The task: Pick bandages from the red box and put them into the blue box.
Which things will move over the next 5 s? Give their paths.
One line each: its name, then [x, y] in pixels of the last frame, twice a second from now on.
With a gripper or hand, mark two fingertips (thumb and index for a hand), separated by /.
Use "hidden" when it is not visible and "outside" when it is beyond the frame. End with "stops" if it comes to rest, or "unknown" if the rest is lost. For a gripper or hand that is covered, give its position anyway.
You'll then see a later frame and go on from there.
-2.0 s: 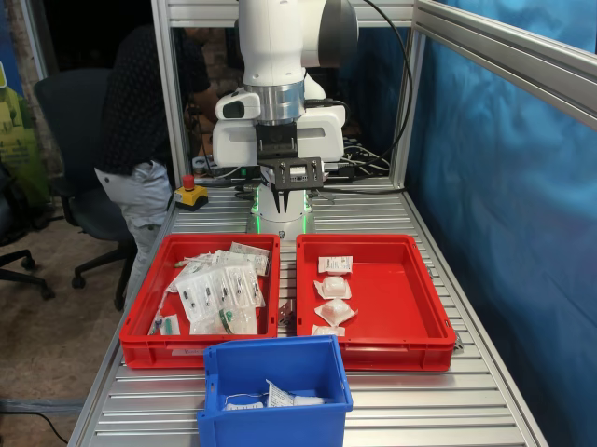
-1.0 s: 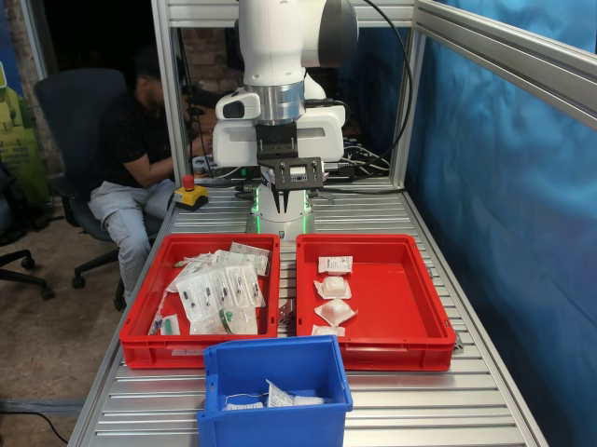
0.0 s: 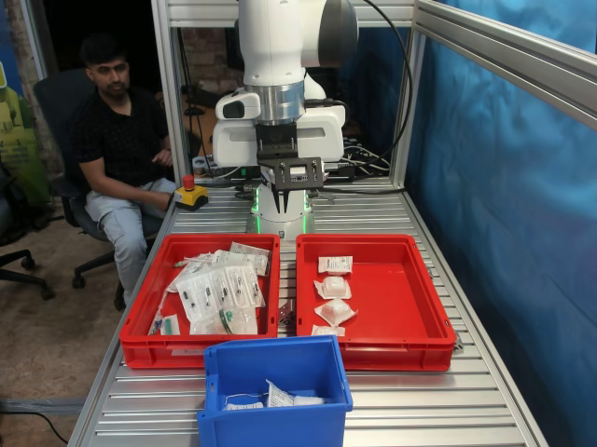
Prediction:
hand on the left: [177, 198]/[181, 207] [179, 194]/[184, 201] [180, 190]/[187, 196] [179, 191]/[185, 197] [169, 197]/[170, 204] [149, 205]/[145, 214] [141, 205]/[138, 215] stops
hand on the right: [160, 154]/[153, 161] outside outside outside outside [144, 197]/[147, 208] [137, 200]/[139, 214] stops
gripper: [278, 203]/[283, 203] [278, 203]/[283, 203] [278, 203]/[283, 203] [278, 203]/[283, 203] [278, 203]/[283, 203] [278, 203]/[283, 203] [278, 203]/[283, 203] [278, 203]/[283, 203] [278, 207]/[283, 207] [280, 238]/[285, 238] [301, 271]/[306, 270]

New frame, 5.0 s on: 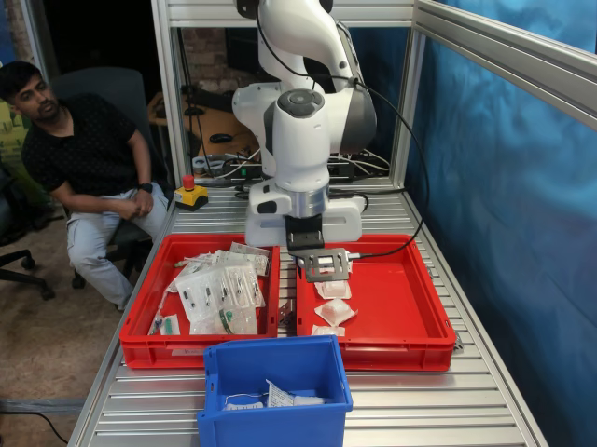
hand on the left: [140, 207]/[136, 217] [139, 207]/[135, 218] [133, 230]/[129, 240] [127, 253]/[123, 263] [64, 230]/[59, 240] [19, 194]/[22, 205] [28, 192]/[26, 202] [27, 196]/[23, 209] [22, 198]/[19, 211] stops
hand on the right: [134, 200]/[137, 215] [134, 201]/[138, 216] [139, 208]/[146, 222] [143, 214]/[153, 228] [126, 179]/[133, 189] [113, 153]/[116, 161] [133, 168]/[135, 176] [133, 175]/[135, 182] [129, 175]/[131, 182] stops
gripper: [301, 271]/[306, 270] [314, 278]/[318, 278] [311, 286]/[315, 286] [307, 288]/[311, 288] [306, 288]/[310, 288] [307, 288]/[311, 288] [307, 289]/[324, 288] [303, 294]/[334, 291] [304, 296]/[341, 292] [319, 297]/[355, 292] [322, 297]/[358, 292]

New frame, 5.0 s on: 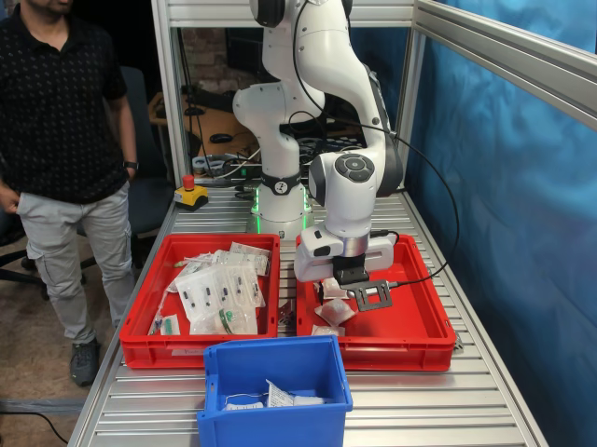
hand on the left: [20, 198]/[17, 211] [20, 198]/[17, 211] [20, 198]/[17, 211] [20, 198]/[17, 211] [60, 158]/[67, 161] [130, 100]/[152, 88] [85, 190]/[98, 199] [35, 224]/[41, 249] [28, 226]/[35, 248] [25, 237]/[28, 250] [39, 220]/[42, 233]
hand on the right: [127, 175]/[130, 182] [127, 175]/[130, 182] [128, 176]/[131, 183] [128, 176]/[131, 183] [127, 175]/[130, 182] [125, 174]/[127, 180] [123, 175]/[126, 182] [122, 175]/[125, 182] [117, 176]/[119, 183] [95, 161]/[99, 169] [102, 156]/[106, 162]
gripper: [322, 297]/[358, 292] [314, 300]/[350, 295] [311, 306]/[347, 302] [311, 308]/[347, 304] stops

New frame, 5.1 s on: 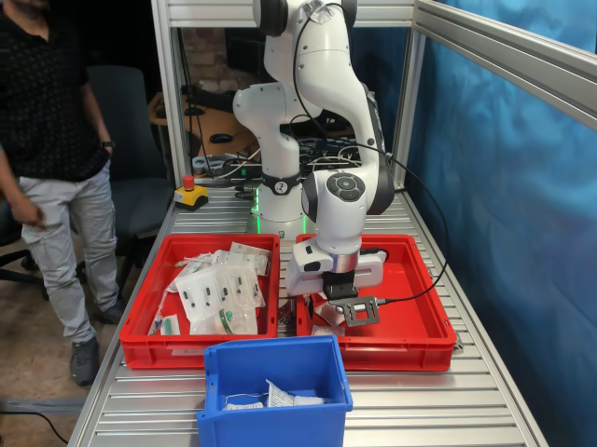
hand on the left: [42, 216]/[45, 229] [46, 202]/[49, 215] [19, 218]/[24, 231] [18, 223]/[22, 235] [21, 222]/[26, 234] stops
hand on the right: [104, 155]/[107, 161] [105, 151]/[108, 157] [84, 150]/[87, 157] [76, 150]/[80, 156] [76, 149]/[80, 156] [77, 149]/[81, 156] [77, 149]/[81, 156] [78, 149]/[82, 156] [79, 150]/[83, 156] stops
gripper: [312, 311]/[348, 307] [313, 311]/[348, 307] [313, 311]/[348, 307] [313, 311]/[348, 307] [317, 311]/[344, 307] [323, 310]/[337, 308] [329, 309]/[331, 309] [329, 309]/[331, 309] [327, 309]/[331, 309] [328, 309]/[331, 309] [332, 307]/[336, 306]

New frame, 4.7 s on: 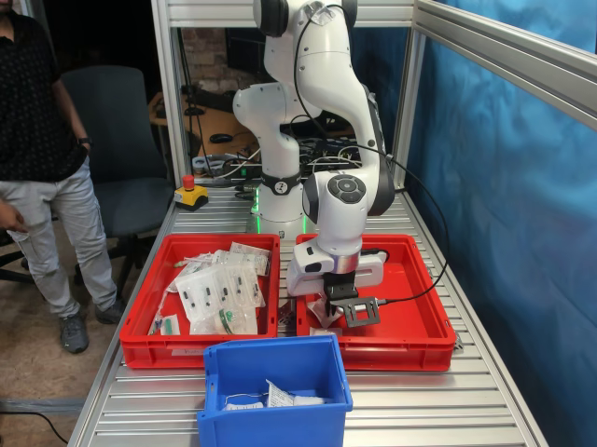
white wrapped bandage packet: [326, 311] [333, 307] [342, 291] [334, 270] [314, 255] [293, 276] [273, 296] [265, 318] [276, 343] [282, 357] [284, 360]
gripper: [329, 309]/[332, 308] [336, 304]/[340, 303] [345, 289]/[349, 289] [342, 264]/[347, 263] [310, 244]/[315, 244] [261, 247]/[266, 247] [253, 281]/[259, 281] [261, 316]/[267, 317] [275, 340]/[281, 341] [279, 351]/[285, 352] [281, 354]/[286, 354]

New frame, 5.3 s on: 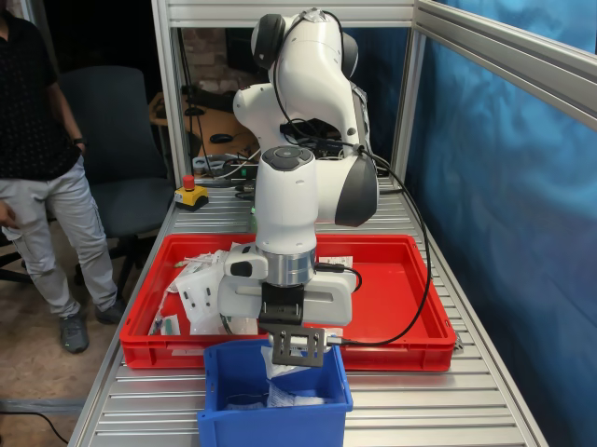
white wrapped bandage packet: [284, 360] [279, 395] stops
hand on the right: [76, 150]/[80, 156] [79, 150]/[83, 156] [69, 160]/[73, 167] [59, 170]/[64, 177] [48, 174]/[52, 181] [34, 169]/[39, 176] [20, 165]/[25, 171] [14, 163]/[20, 170] [14, 164]/[20, 171] [14, 164]/[19, 171] [21, 163]/[26, 170]
gripper: [281, 354]/[286, 354] [275, 353]/[292, 355] [267, 347]/[303, 351] [264, 314]/[315, 316] [264, 260]/[315, 259] [262, 218]/[311, 213] [266, 209]/[316, 201] [294, 212]/[343, 202] [310, 217]/[359, 207] [314, 221]/[362, 210] [308, 221]/[356, 211]

